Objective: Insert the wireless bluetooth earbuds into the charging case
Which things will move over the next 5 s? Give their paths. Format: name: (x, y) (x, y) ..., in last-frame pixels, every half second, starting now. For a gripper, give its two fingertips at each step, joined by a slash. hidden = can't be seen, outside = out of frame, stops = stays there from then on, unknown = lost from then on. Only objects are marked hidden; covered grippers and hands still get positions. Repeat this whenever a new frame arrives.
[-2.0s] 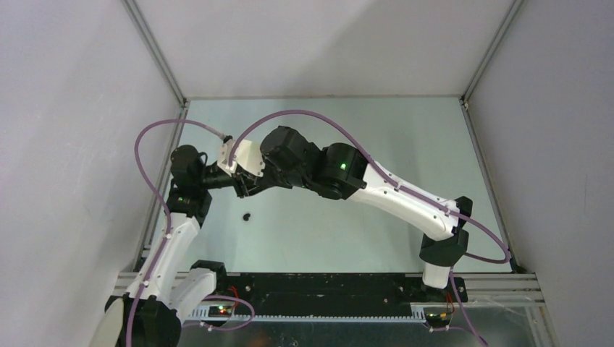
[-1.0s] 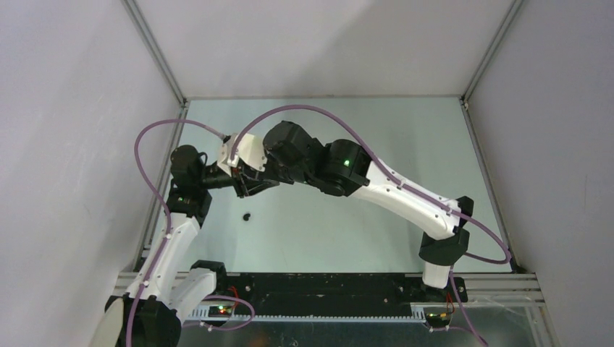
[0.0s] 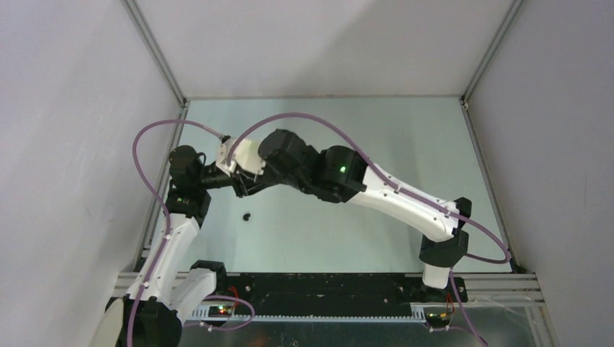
purple charging case: hidden (272, 168) (272, 170) (272, 171) (272, 172) (271, 181) (271, 178) (270, 179) (269, 180) (269, 181) (276, 175)
robot's left gripper: (277, 172)/(278, 180) (277, 173)/(278, 181) (278, 175)/(278, 183) (278, 175)/(278, 183) (278, 176)/(278, 184) (278, 181)/(278, 190) (277, 179)/(278, 187) (277, 180)/(278, 189) (278, 183)/(278, 191) (278, 184)/(278, 192) (276, 171)/(278, 199)
robot's right gripper: (277, 158)/(277, 158) (289, 144)/(289, 143) (281, 163)/(281, 163) (281, 164)/(281, 163) (278, 157)/(278, 156) (274, 174)/(274, 173) (287, 183)/(288, 161) (275, 195)/(277, 172) (272, 190)/(273, 174) (272, 187)/(272, 181) (274, 180)/(275, 174)

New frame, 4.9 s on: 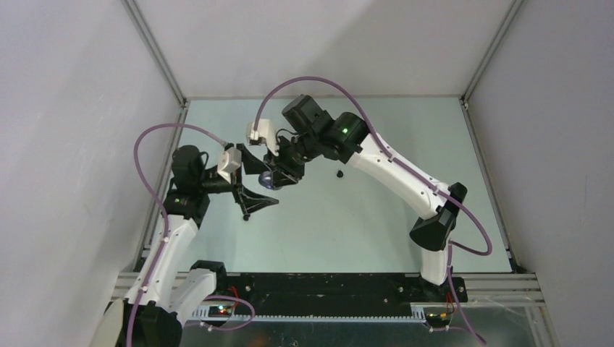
purple charging case: (269, 180) (314, 150) (383, 148) (390, 158) (390, 159) (395, 156) (396, 152) stops
robot's left gripper: (277, 171)/(278, 199) (263, 157)/(272, 184) (256, 157)/(268, 183) (260, 164)/(270, 190) (261, 165)/(270, 192) (261, 165)/(271, 192) (262, 165)/(271, 192) (263, 166)/(271, 194) (264, 167)/(272, 194) (261, 167)/(271, 194) (219, 134)/(243, 149)
robot's right gripper: (273, 184)/(274, 178) (316, 154)/(319, 149) (384, 150)/(388, 148) (394, 163)/(397, 162) (390, 163)/(395, 159) (393, 161)/(403, 150) (395, 156)/(408, 138) (397, 161)/(410, 142) (403, 158)/(418, 140) (409, 165)/(425, 146) (388, 145)/(409, 133)

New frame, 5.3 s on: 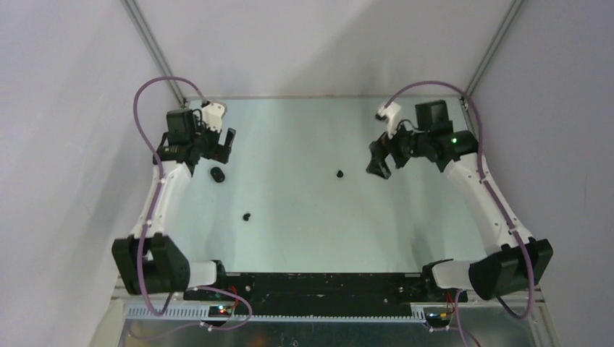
black charging case: (218, 174) (218, 174) (218, 175) (221, 176) (224, 183) (251, 176) (280, 168) (308, 161) (312, 159) (317, 158) (325, 162)
robot's left gripper: (203, 140)/(229, 149) (203, 155)/(228, 157) (211, 167)/(232, 167) (214, 171)/(231, 170) (223, 180)/(231, 181) (266, 136)/(274, 140) (307, 159)/(312, 168) (308, 157)/(313, 166) (309, 161)/(313, 170) (307, 156)/(317, 180) (310, 151)/(311, 167)
robot's right gripper: (368, 169)/(384, 150) (349, 191)/(358, 166) (342, 201)/(348, 174) (342, 201)/(349, 173) (342, 195)/(350, 169) (343, 127)/(357, 117) (324, 135)/(330, 136) (310, 159)/(317, 156) (308, 162)/(311, 161) (318, 154)/(320, 153) (330, 159)/(330, 157)

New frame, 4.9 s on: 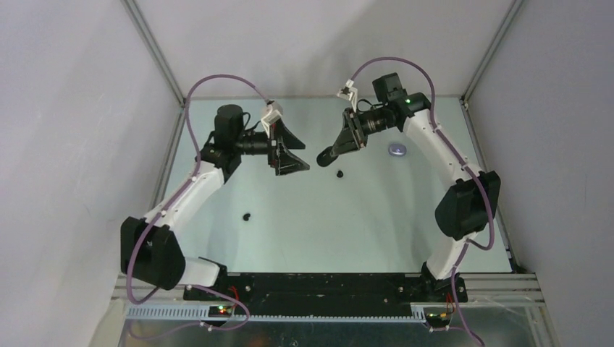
black charging case: (326, 157) (324, 168) (325, 175) (324, 185) (323, 186) (325, 181) (325, 173) (324, 166) (323, 158) stops
robot's left gripper: (306, 147)/(310, 166) (316, 156)/(317, 171) (319, 178)/(319, 193) (321, 185)/(320, 196) (321, 189)/(321, 194) (323, 186)/(323, 190) (322, 174)/(323, 177) (323, 164)/(324, 167) (324, 163)/(325, 165) (324, 160)/(325, 163) (323, 158)/(326, 168)
robot's right gripper: (330, 153)/(331, 151) (328, 166)/(328, 163) (329, 172)/(330, 168) (326, 182)/(326, 179) (324, 183)/(323, 180) (322, 181)/(322, 172) (334, 163)/(339, 149) (326, 155)/(331, 145) (322, 157)/(324, 150) stops

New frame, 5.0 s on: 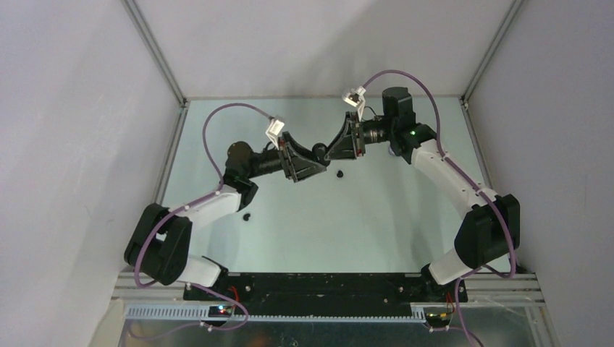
black charging case: (321, 153) (322, 165) (322, 175) (322, 184) (322, 190) (323, 188) stops
robot's left gripper: (323, 158)/(326, 167) (322, 168)/(325, 187) (319, 187)/(316, 210) (323, 193)/(320, 207) (325, 190)/(322, 207) (326, 192)/(324, 202) (326, 189)/(325, 199) stops
robot's right gripper: (324, 156)/(325, 153) (326, 155)/(327, 152) (327, 185)/(327, 182) (323, 195)/(323, 191) (323, 189)/(323, 185) (323, 189)/(323, 184) (324, 186)/(324, 182) (325, 185)/(326, 181) (324, 187)/(324, 182) (324, 185)/(325, 180) (327, 183)/(328, 178)

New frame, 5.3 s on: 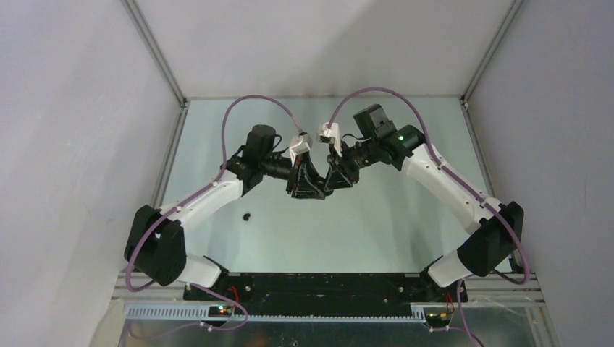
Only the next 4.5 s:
robot's left gripper: (327, 187)/(326, 197) (326, 188)/(326, 194) (326, 187)/(326, 195) (327, 186)/(326, 195) (326, 187)/(326, 192) (326, 188)/(326, 193) (324, 190)/(324, 195) (324, 191)/(324, 196) (324, 191)/(324, 196) (317, 182)/(317, 187)
robot's right gripper: (325, 187)/(326, 183) (325, 187)/(325, 182) (325, 186)/(325, 182) (325, 184)/(326, 179) (325, 184)/(326, 180) (325, 185)/(326, 180) (328, 185)/(329, 177) (330, 186)/(332, 173) (334, 179)/(338, 164) (345, 144)/(352, 139)

